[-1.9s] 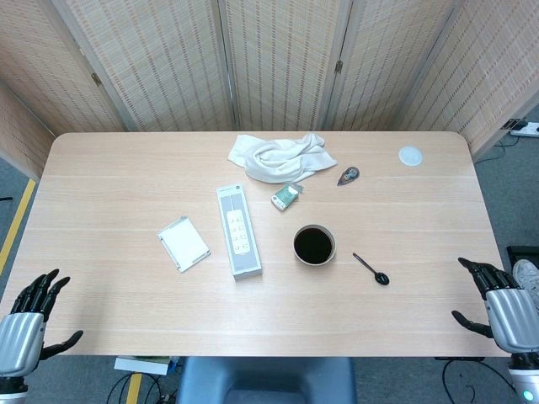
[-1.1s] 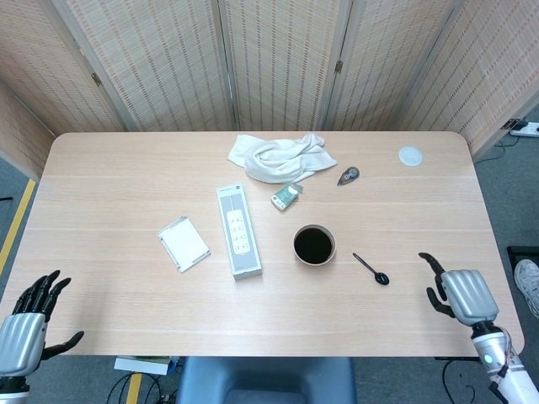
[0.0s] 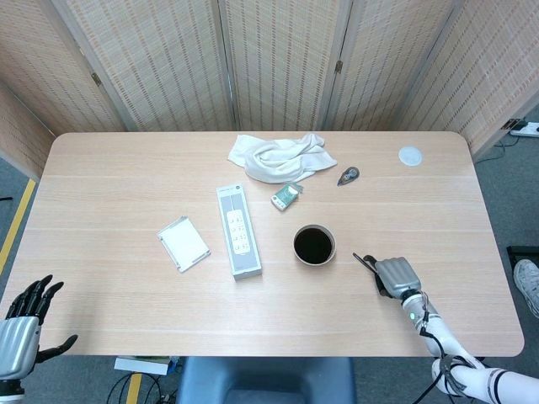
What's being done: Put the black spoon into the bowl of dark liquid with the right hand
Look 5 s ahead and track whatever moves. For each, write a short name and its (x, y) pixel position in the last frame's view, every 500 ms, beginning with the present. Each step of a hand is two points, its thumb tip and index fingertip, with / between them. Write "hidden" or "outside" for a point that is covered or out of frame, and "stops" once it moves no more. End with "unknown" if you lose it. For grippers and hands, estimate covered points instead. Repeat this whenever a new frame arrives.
left robot hand: (77, 336)/(63, 283) (75, 337)/(61, 284) (72, 338)/(58, 284) (71, 338)/(56, 285) (72, 339)/(57, 286) (71, 339)/(56, 287) (70, 340)/(56, 288) (69, 341)/(54, 288) (69, 341)/(53, 288) (68, 342)/(53, 289) (72, 341)/(57, 288)
right robot hand: (376, 275)/(364, 258) (371, 278)/(358, 261) (360, 291)/(346, 278) (366, 290)/(355, 270) (367, 286)/(363, 271) (360, 288)/(358, 276) (359, 287)/(357, 277) (359, 285)/(356, 278) (358, 284)/(356, 279) (360, 283)/(359, 278) (369, 274)/(368, 268)

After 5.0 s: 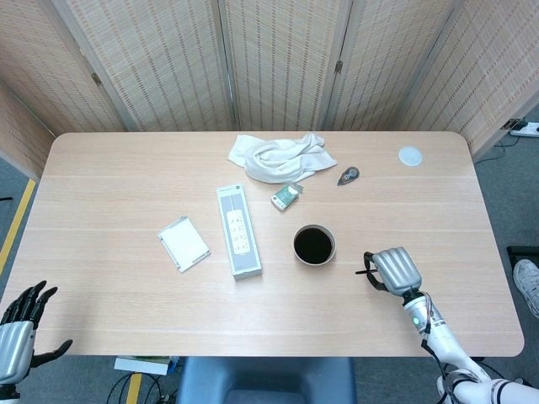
black spoon: (379, 269) (361, 253) (329, 242) (311, 243) (303, 245) (310, 244) (310, 243) (308, 246) (313, 245) (308, 244) (307, 249)
right robot hand: (369, 274)/(368, 268) (348, 254)/(348, 249) (315, 240)/(314, 234) (299, 240)/(298, 234) (292, 241)/(292, 235) (299, 240)/(299, 234) (298, 239)/(299, 233) (295, 244)/(295, 238) (301, 244)/(301, 238) (295, 244)/(295, 238) (295, 250)/(294, 243)

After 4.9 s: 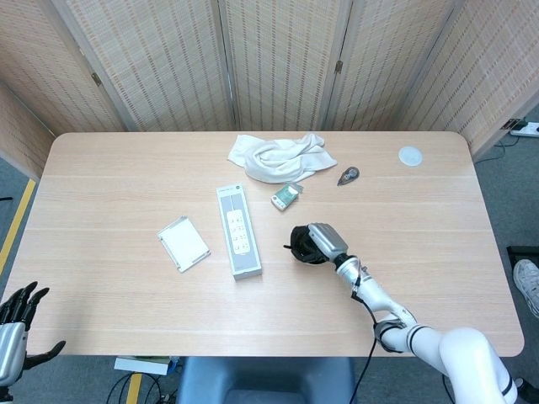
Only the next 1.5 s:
left robot hand: (65, 342)/(49, 288) (66, 342)/(50, 288) (68, 338)/(53, 285) (75, 332)/(60, 279)
right robot hand: (292, 250)/(291, 244) (304, 248)/(303, 241) (317, 251)/(314, 221) (356, 256)/(351, 213)

